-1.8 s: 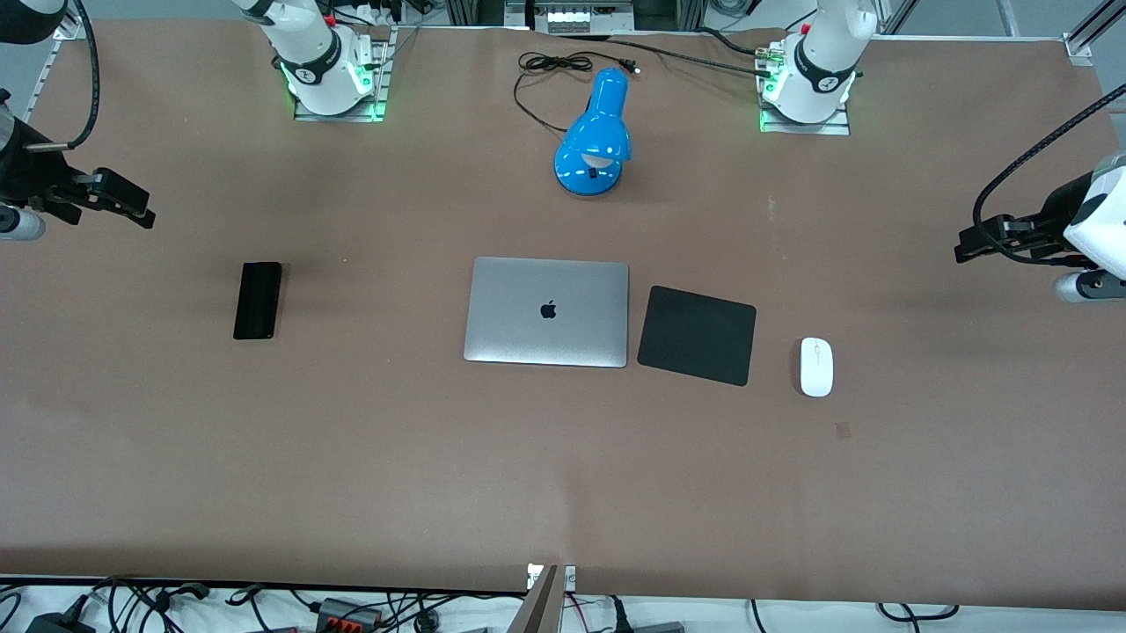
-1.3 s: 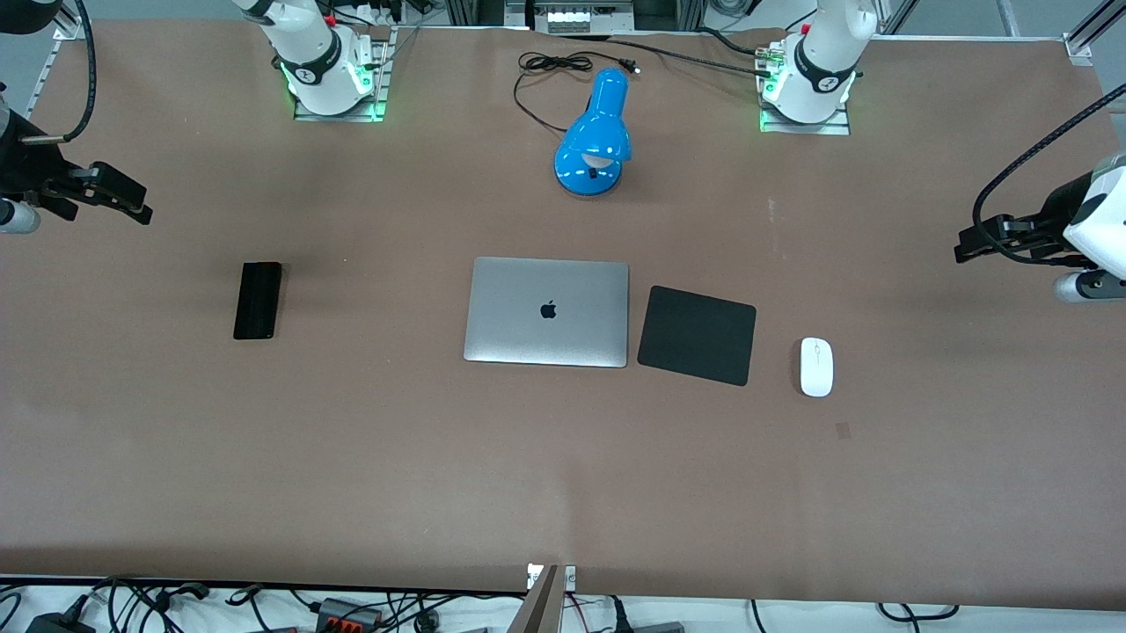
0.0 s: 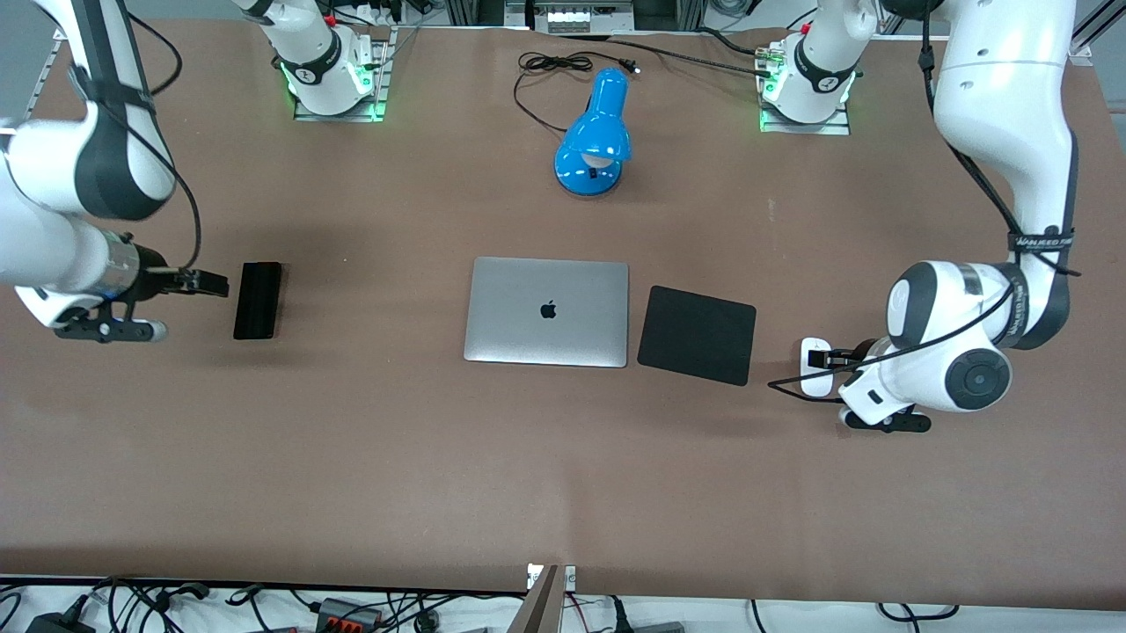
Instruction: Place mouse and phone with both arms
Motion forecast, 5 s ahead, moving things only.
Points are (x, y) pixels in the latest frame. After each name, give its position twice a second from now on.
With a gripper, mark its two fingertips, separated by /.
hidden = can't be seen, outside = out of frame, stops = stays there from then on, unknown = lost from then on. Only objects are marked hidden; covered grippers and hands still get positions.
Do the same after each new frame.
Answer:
black smartphone: (257, 301) (257, 301) (257, 301) (257, 301) (257, 301) (257, 301) (257, 301) (257, 300) (257, 299) (262, 300) (306, 305)
white computer mouse: (816, 366) (816, 366) (816, 366) (816, 366) (816, 366) (816, 366) (816, 366) (808, 365) (786, 362) (744, 352) (703, 338)
robot's left gripper: (815, 357)/(865, 359) (809, 358)/(859, 363) (803, 360)/(851, 369) (800, 364)/(847, 374) (795, 360)/(841, 370) (792, 357)/(838, 367) (793, 357)/(834, 366) (798, 359)/(828, 366) (785, 360)/(815, 367) (725, 347)/(756, 350) (681, 327)/(712, 330)
robot's right gripper: (169, 288)/(223, 291) (199, 303)/(247, 307) (219, 298)/(263, 303) (229, 302)/(271, 306) (233, 302)/(275, 306) (236, 301)/(278, 305) (238, 300)/(280, 303) (241, 300)/(276, 303) (242, 298)/(277, 301) (236, 299)/(272, 300) (288, 306)/(326, 308)

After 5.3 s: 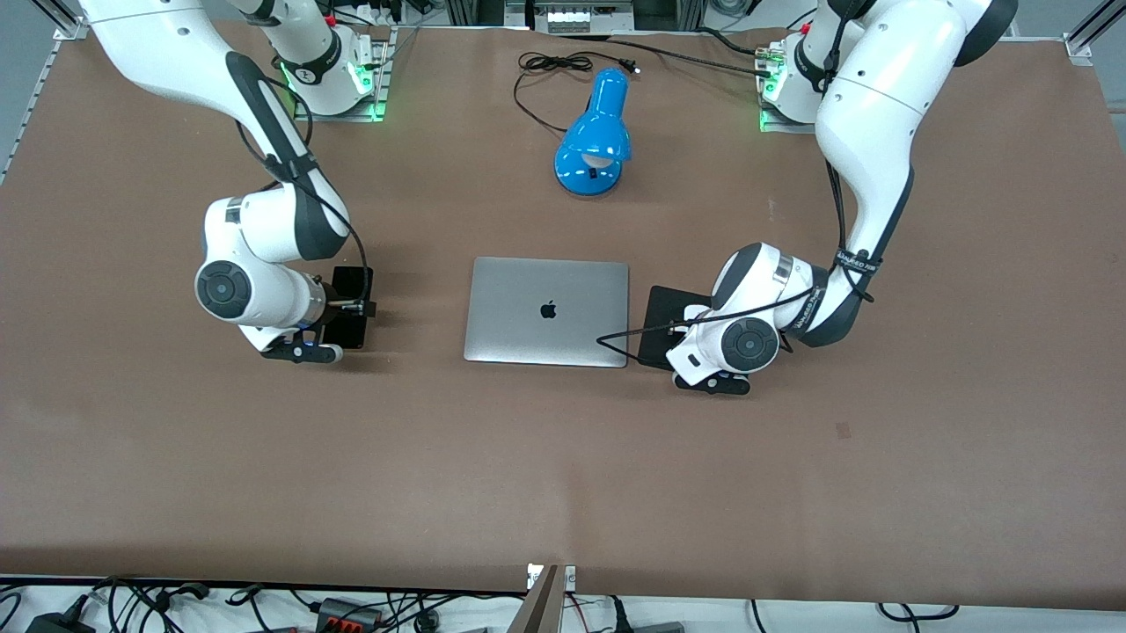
black smartphone: (348, 308) (381, 310) (414, 313) (425, 311) (431, 311) stops
robot's left gripper: (681, 326)/(711, 329) (682, 333)/(729, 337) (769, 313)/(826, 310) (859, 249)/(926, 238) (823, 234)/(887, 226) (868, 242)/(932, 229) (895, 255)/(958, 240) (906, 255)/(970, 240) (901, 240)/(965, 226) stops
robot's right gripper: (329, 307)/(366, 310) (374, 309)/(410, 315) (391, 310)/(427, 317) (403, 310)/(439, 315) (410, 310)/(445, 315) (413, 308)/(448, 313) (411, 315)/(455, 322) (327, 326)/(380, 333) (202, 314)/(263, 322) (47, 297)/(116, 302) (47, 289)/(119, 291)

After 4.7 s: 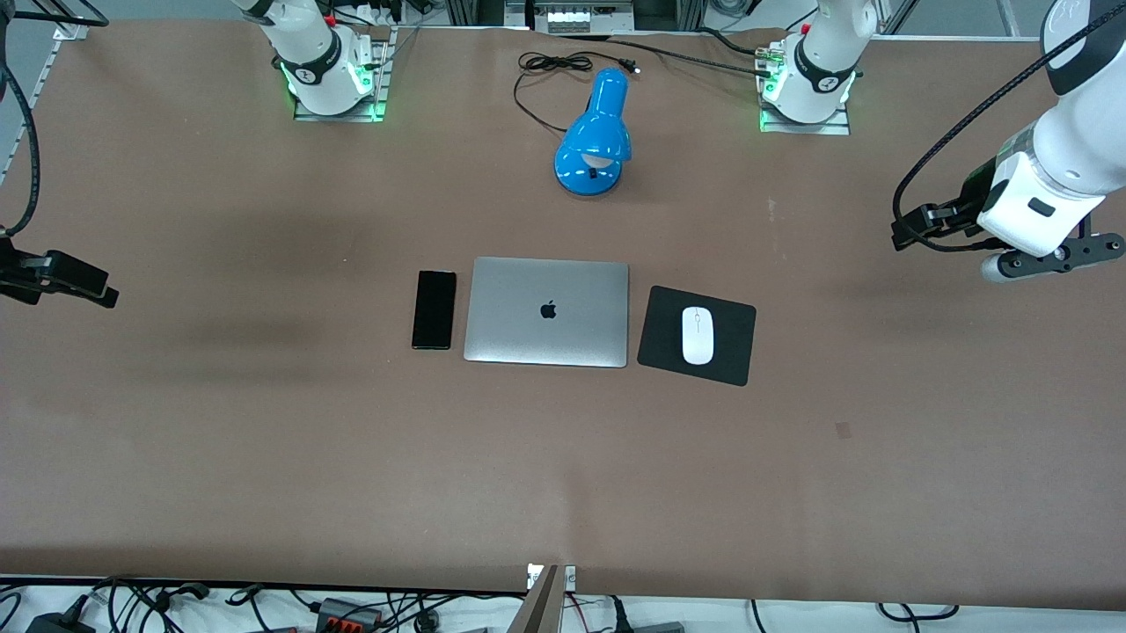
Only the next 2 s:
robot's right gripper: (43, 297)/(113, 300) (52, 273)/(124, 275) (70, 233)/(141, 231) (67, 224)/(137, 223) (66, 221)/(137, 219)

